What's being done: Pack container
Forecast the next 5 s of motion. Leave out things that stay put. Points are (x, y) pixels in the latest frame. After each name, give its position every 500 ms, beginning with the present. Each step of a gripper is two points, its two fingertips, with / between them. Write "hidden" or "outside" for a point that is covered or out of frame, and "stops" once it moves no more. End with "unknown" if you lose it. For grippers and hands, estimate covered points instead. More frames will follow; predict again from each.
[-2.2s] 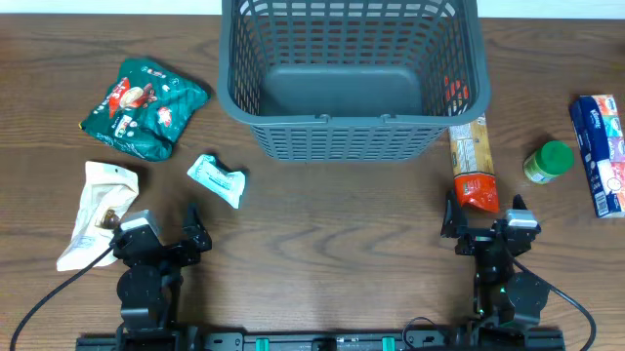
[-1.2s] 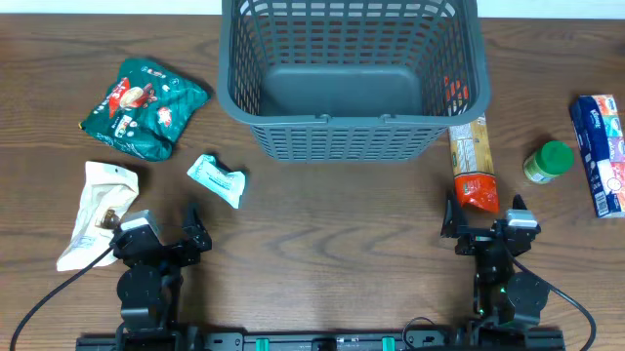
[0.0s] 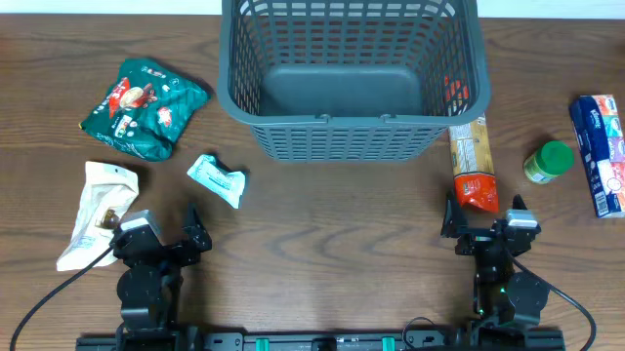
right gripper: (450, 193)/(518, 196) (450, 193)/(518, 196) (450, 193)/(518, 196) (466, 174)/(535, 176) (505, 125)/(578, 125) (536, 81)/(614, 71) (527, 86)/(602, 50) (510, 107)/(575, 60) (480, 123)/(528, 70) (461, 135)/(500, 86) (456, 142)/(500, 110)

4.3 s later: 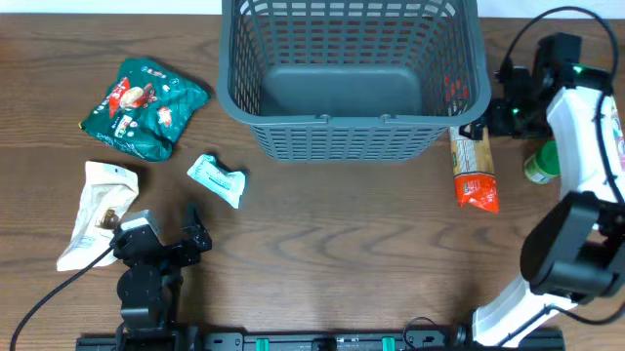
spaghetti packet with orange ends: (470, 143) (470, 143) (470, 143) (470, 143) (472, 137) (485, 122) (517, 87) (543, 53) (541, 23) (459, 38) (378, 54)
right gripper: (463, 133)/(500, 76) (458, 139)/(500, 100) (452, 146)/(500, 124) (447, 153)/(500, 148) (463, 150)/(490, 145) (476, 136)/(503, 132) (506, 102)/(536, 98) (528, 70)/(562, 66) (522, 51)/(562, 47) (460, 66)/(489, 49) (399, 81)/(415, 50)

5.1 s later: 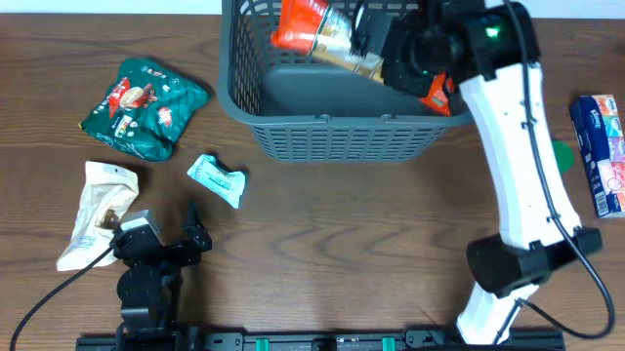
spaghetti packet with orange ends: (361, 57) (352, 91) (344, 119) stops
right gripper: (387, 84)/(400, 51) (377, 102)/(388, 77) (365, 107)/(376, 80) (409, 62)/(419, 23) (527, 55)/(543, 24) (601, 61)/(623, 37) outside outside outside (614, 195)/(623, 184) (604, 203)/(623, 186)

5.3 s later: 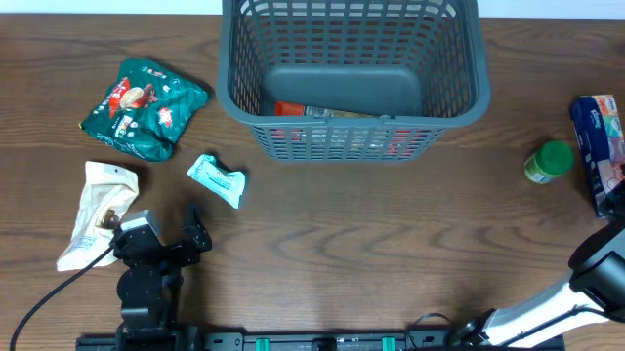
blue Kleenex tissue multipack: (603, 156) (603, 156) (603, 156) (603, 156) (605, 153) (610, 134) (499, 88) (388, 43) (347, 38) (349, 53) (344, 68)
right gripper: (601, 209)/(623, 190) outside (606, 161)/(623, 156) (580, 175)/(623, 168) (589, 170)/(623, 164) (598, 151)/(623, 146) (509, 119)/(532, 98) (420, 87)/(439, 49) (380, 80)/(397, 40) (376, 87)/(393, 49) (391, 69)/(390, 33)

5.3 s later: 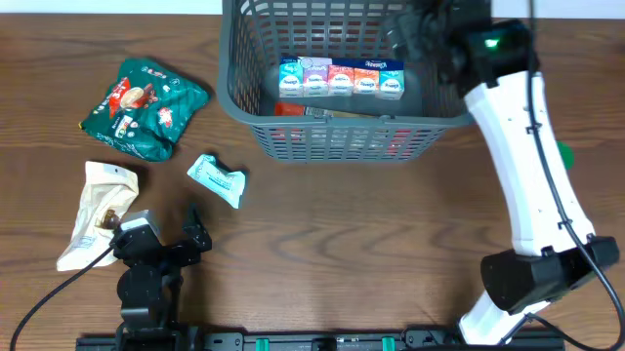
small jar with green lid: (548, 162) (548, 162) (548, 162) (548, 162) (548, 162) (548, 162) (548, 162) (548, 162) (551, 164) (549, 165) (564, 102)
right gripper: (400, 59)/(389, 23) (502, 64)/(531, 81) (531, 101)/(576, 141) (539, 136)/(592, 185) (536, 138)/(592, 183) (532, 141)/(586, 184) (529, 144)/(582, 186) (529, 147)/(578, 187) (532, 155)/(565, 183) (529, 156)/(565, 183) (543, 95)/(581, 122)

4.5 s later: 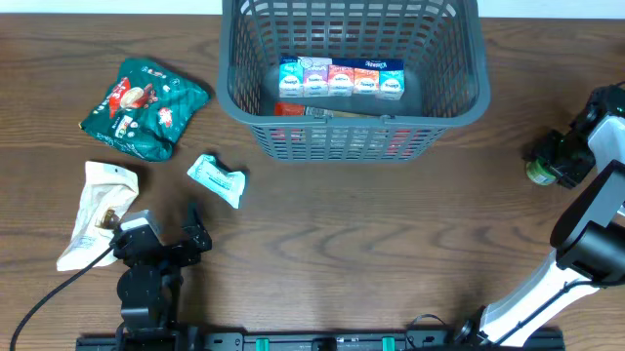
small jar with green lid: (549, 165) (564, 102) hidden (428, 20) (387, 55) (376, 80) (376, 97) stops
right gripper: (529, 156)/(565, 183) (543, 95)/(581, 122) (532, 26)/(559, 56) (418, 28)/(446, 60) (366, 55)/(391, 80) (357, 79)/(388, 90) (355, 99)/(394, 97) (352, 99)/(402, 94) (377, 69)/(426, 60) (522, 31)/(547, 8) (590, 46)/(620, 14)

